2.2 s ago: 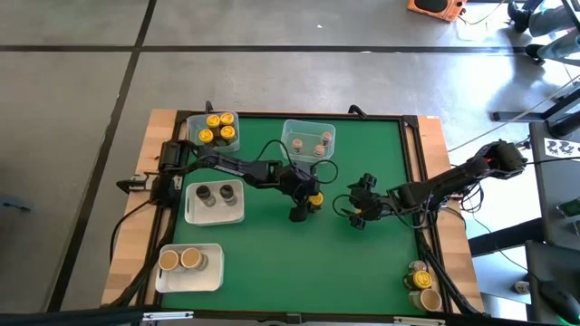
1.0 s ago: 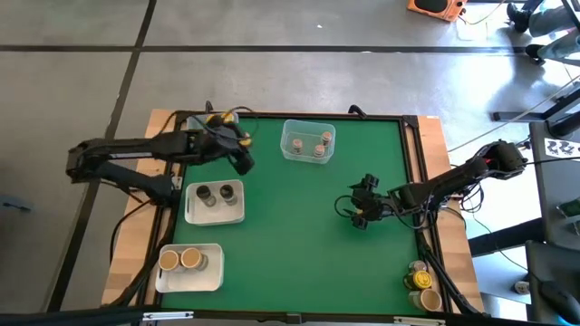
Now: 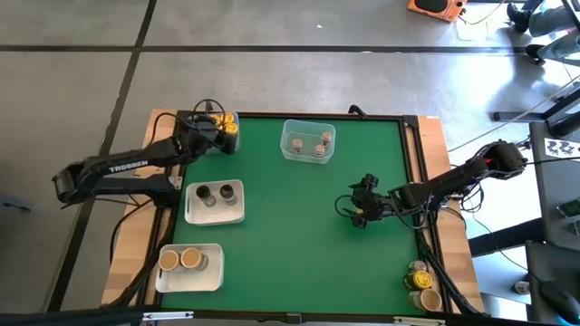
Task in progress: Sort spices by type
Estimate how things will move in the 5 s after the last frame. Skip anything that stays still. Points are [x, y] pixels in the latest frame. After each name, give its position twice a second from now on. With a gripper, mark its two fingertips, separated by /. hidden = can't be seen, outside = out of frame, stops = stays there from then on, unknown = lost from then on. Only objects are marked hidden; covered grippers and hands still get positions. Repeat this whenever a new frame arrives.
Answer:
robot's left gripper: [215, 123]/[225, 127] [212, 127]/[223, 131] [210, 126]/[225, 131] [236, 126]/[245, 137] [280, 167]/[282, 184] [298, 190]/[299, 207] stops
robot's right gripper: [342, 208]/[349, 188] [342, 208]/[349, 188] [342, 209]/[349, 189] [342, 211]/[348, 190] [347, 220]/[350, 197] [376, 244]/[386, 226] [407, 270]/[427, 255] [408, 288]/[428, 273] [412, 291]/[427, 277] [402, 284]/[412, 273] [366, 228]/[373, 216]

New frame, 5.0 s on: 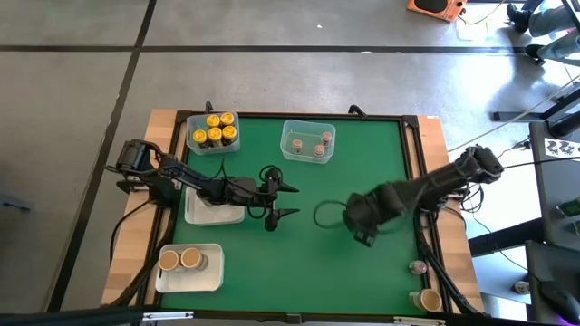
yellow-lidded spice jar: hidden hidden [349, 198] [349, 198] [349, 198] [349, 198] [349, 198] [343, 194] [311, 172] [293, 158] hidden
robot's left gripper: [299, 192]/[299, 210] [299, 192]/[299, 210] [299, 192]/[299, 210] [305, 184]/[307, 202] [328, 176]/[329, 193] [349, 183]/[348, 201] [356, 190]/[354, 206] [356, 193]/[355, 205] [331, 174]/[333, 188] [263, 134]/[272, 145] [205, 111]/[218, 116]
robot's right gripper: [366, 228]/[373, 216] [358, 207]/[363, 195] [358, 209]/[364, 187] [377, 207]/[386, 186] [373, 195]/[387, 178] [371, 188]/[386, 172] stops

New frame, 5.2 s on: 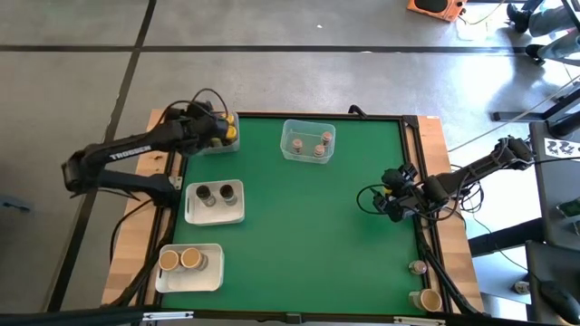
robot's left gripper: [195, 109]/[208, 113] [191, 108]/[204, 110] [196, 114]/[208, 118] [197, 116]/[209, 121] [194, 114]/[209, 121] [229, 118]/[242, 128] [279, 166]/[284, 184] [299, 204]/[302, 222] [299, 210]/[302, 228] stops
robot's right gripper: [370, 188]/[385, 172] [370, 188]/[385, 172] [370, 187]/[385, 171] [370, 188]/[385, 171] [370, 188]/[385, 171] [368, 189]/[382, 173] [363, 214]/[371, 194] [385, 250]/[387, 227] [412, 273]/[413, 249] [422, 279]/[421, 256] [413, 268]/[413, 257]

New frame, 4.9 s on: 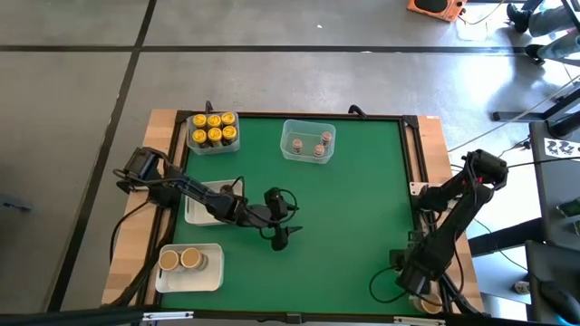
robot's left gripper: [299, 209]/[302, 227] [299, 209]/[302, 227] [290, 218]/[292, 236] [282, 209]/[284, 226] [284, 198]/[287, 215] [284, 197]/[288, 214] [284, 197]/[288, 214] [284, 197]/[288, 214] [291, 209]/[293, 227] [317, 229]/[319, 248] [321, 242]/[323, 262]
robot's right gripper: [416, 270]/[416, 259] [388, 254]/[389, 242] [351, 208]/[352, 197] [325, 155]/[328, 144] [315, 139]/[317, 129] [314, 146]/[316, 137] [312, 147]/[315, 131] [326, 167]/[328, 148] [354, 214]/[354, 193] [379, 249]/[381, 228] [407, 310]/[406, 287]

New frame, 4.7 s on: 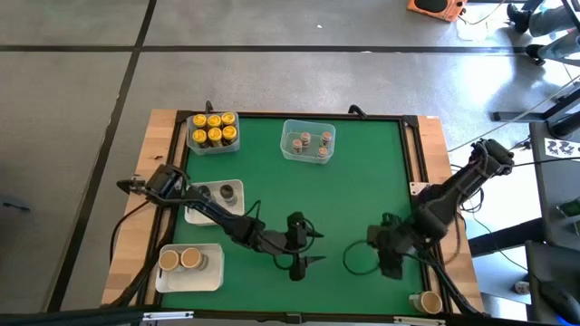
wooden-lidded spice jar: [425, 302] hidden hidden [425, 302] [425, 302] hidden hidden hidden hidden [363, 243] hidden
robot's left gripper: [323, 236]/[324, 256] [321, 242]/[323, 261] [320, 241]/[323, 261] [320, 241]/[323, 261] [320, 241]/[323, 261] [320, 241]/[323, 261] [320, 241]/[323, 260] [320, 241]/[323, 261] [320, 241]/[322, 261] [297, 227]/[301, 247] [275, 229]/[280, 249]
robot's right gripper: [379, 264]/[380, 243] [420, 322]/[420, 298] [431, 313]/[433, 289] [432, 316]/[434, 291] [429, 315]/[433, 286] [426, 312]/[429, 285] [425, 317]/[427, 291] [424, 310]/[424, 290] [395, 279]/[392, 260] [361, 238]/[355, 222] [327, 244]/[322, 226]

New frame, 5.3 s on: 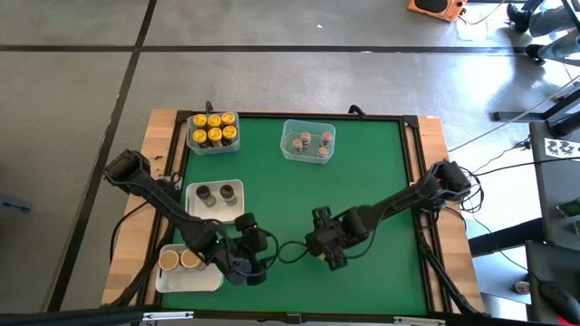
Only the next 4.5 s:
wooden-lidded spice jar: hidden [310, 242] [310, 242] hidden hidden [308, 247] [284, 256] [221, 280] [204, 275] [207, 273]
robot's left gripper: [273, 235]/[277, 255] [272, 235]/[277, 255] [295, 223]/[300, 247] [313, 227]/[316, 253] [309, 230]/[315, 253] [315, 234]/[318, 251] [293, 243]/[298, 261] [228, 273]/[236, 290] [201, 263]/[212, 277] [208, 260]/[218, 274]
robot's right gripper: [321, 249]/[316, 232] [322, 255]/[316, 231] [353, 248]/[354, 225] [349, 251]/[355, 231] [348, 250]/[354, 230] stops

